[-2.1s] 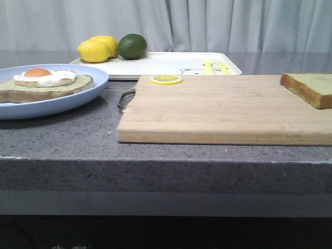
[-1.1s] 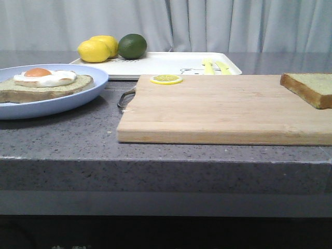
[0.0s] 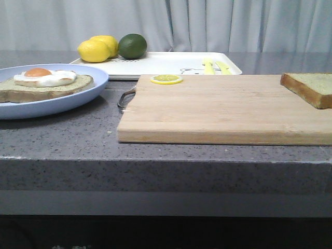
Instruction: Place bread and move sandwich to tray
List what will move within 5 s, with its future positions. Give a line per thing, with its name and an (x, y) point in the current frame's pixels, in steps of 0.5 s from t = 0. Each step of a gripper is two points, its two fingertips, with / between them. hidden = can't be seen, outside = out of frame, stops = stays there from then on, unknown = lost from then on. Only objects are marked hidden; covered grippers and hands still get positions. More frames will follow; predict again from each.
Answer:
plain bread slice: (315, 90) (315, 90) (315, 90) (315, 90) (315, 90) (315, 90) (315, 90) (314, 85) (311, 76) (225, 66) (115, 56)

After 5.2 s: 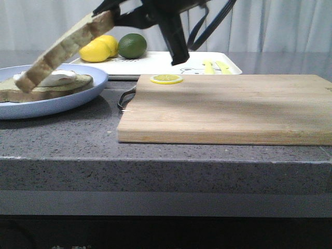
plain bread slice: (65, 51) (29, 40) (22, 47) (24, 51) (34, 60) (38, 63) (42, 66) stops
robot's right gripper: (115, 13)/(119, 21) (73, 15)/(76, 22) (67, 25)/(70, 32) (72, 27)/(75, 33) (74, 40)/(81, 56) (69, 33)/(86, 56) outside outside outside outside outside

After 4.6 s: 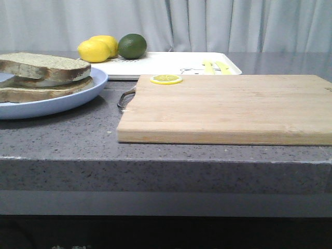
plain bread slice: (43, 66) (43, 66) (43, 66) (43, 66) (43, 66) (43, 66) (43, 66) (43, 66) (48, 41) (81, 11) (111, 19)
blue plate: (41, 92) (41, 92) (41, 92) (41, 92) (41, 92) (41, 92) (41, 92) (41, 92) (48, 66) (82, 34) (111, 39)
bread slice with fried egg: (44, 87) (44, 87) (44, 87) (44, 87) (44, 87) (44, 87) (44, 87) (44, 87) (50, 61) (85, 30) (116, 35)
robot's left gripper: outside outside outside outside outside outside outside outside outside (20, 8)/(21, 7) (65, 41)/(66, 40)

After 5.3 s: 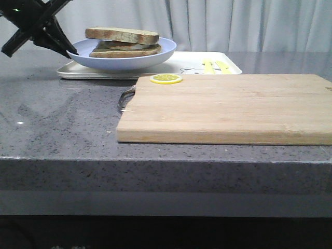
plain bread slice: (122, 35) (123, 40) (128, 44) stops
blue plate: (122, 54) (121, 58) (122, 62) stops
bread slice with fried egg: (126, 50) (124, 54) (126, 57) stops
robot's left gripper: (72, 50)/(73, 49) (69, 51)/(77, 42) (57, 14)/(70, 2) outside outside outside outside outside outside outside outside

